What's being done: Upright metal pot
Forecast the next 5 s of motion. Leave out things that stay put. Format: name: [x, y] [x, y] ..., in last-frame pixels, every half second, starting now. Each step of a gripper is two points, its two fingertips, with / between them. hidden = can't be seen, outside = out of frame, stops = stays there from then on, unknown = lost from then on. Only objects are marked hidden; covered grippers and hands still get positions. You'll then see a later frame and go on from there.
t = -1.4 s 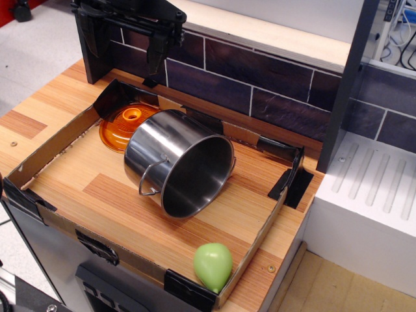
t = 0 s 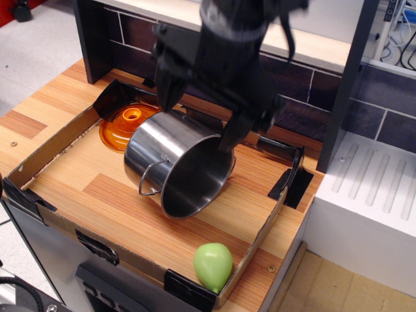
metal pot: [179, 163] [179, 163] [179, 163] [184, 161] [191, 158] [195, 158] [177, 162] [161, 159] [147, 152] [124, 155] [107, 161]
orange lid: [129, 127] [129, 127] [129, 127] [129, 127] [129, 127] [129, 127] [129, 127] [129, 127] [129, 127] hidden [141, 126]
black gripper: [165, 111]/[225, 150] [162, 135]/[215, 176] [153, 150]/[201, 192] [147, 153]/[197, 192] [147, 159]/[188, 190] [162, 169]/[179, 181] [153, 144]/[173, 155] [130, 130]/[151, 140] [99, 123]/[120, 132] [62, 126]/[93, 142] [60, 125]/[107, 150]

